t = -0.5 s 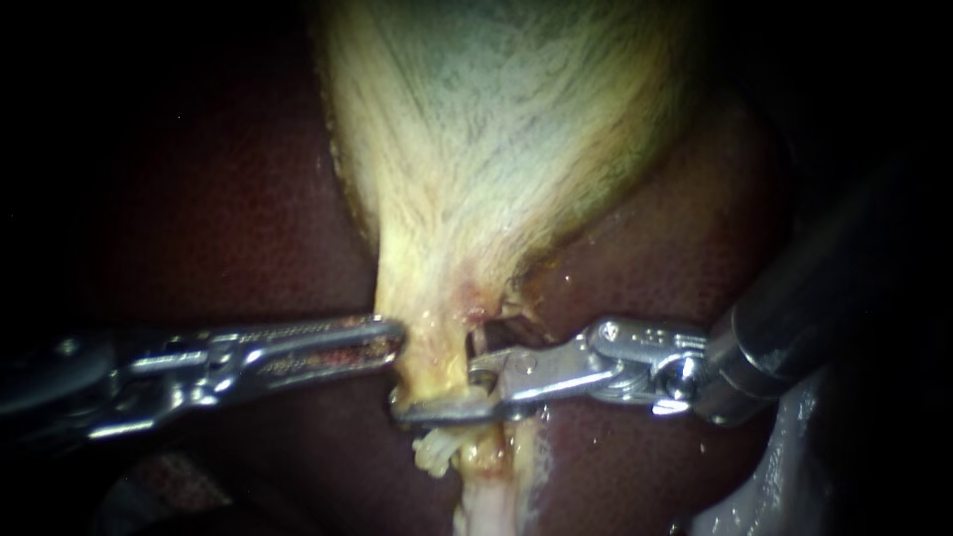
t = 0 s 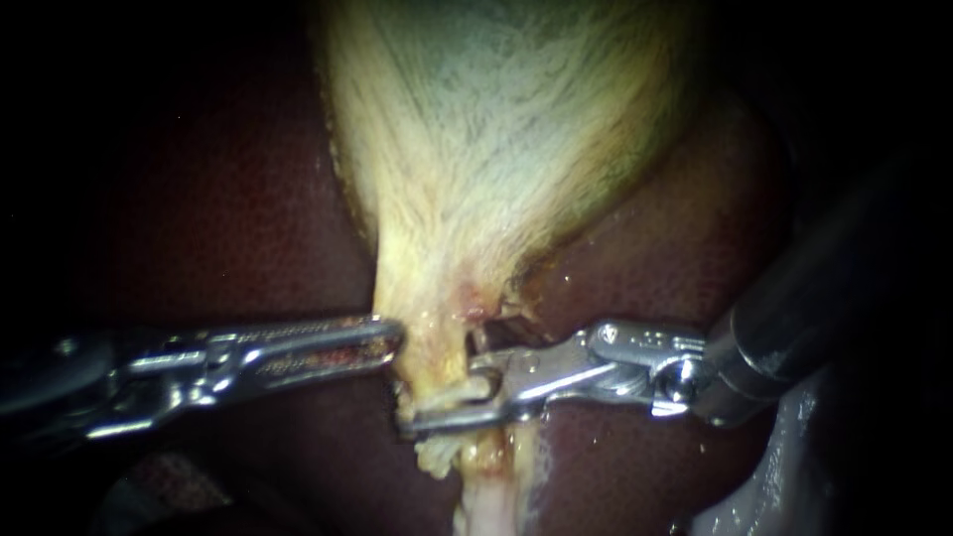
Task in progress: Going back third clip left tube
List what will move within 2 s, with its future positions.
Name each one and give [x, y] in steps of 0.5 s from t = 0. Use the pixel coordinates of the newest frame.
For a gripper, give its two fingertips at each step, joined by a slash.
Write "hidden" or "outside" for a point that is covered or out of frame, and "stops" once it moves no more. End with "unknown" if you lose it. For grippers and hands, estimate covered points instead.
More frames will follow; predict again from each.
white surgical clip: [444, 398] [438, 390] [436, 393] [441, 387] [457, 381]
left gripper: [402, 329]/[396, 351] [399, 331]/[393, 353] [395, 329]/[389, 351] [402, 322]/[396, 344] [429, 317]/[422, 338]
right gripper: [414, 369]/[404, 429] [442, 337]/[432, 424] [527, 325]/[535, 409] [559, 300]/[567, 390] [566, 296]/[573, 388]

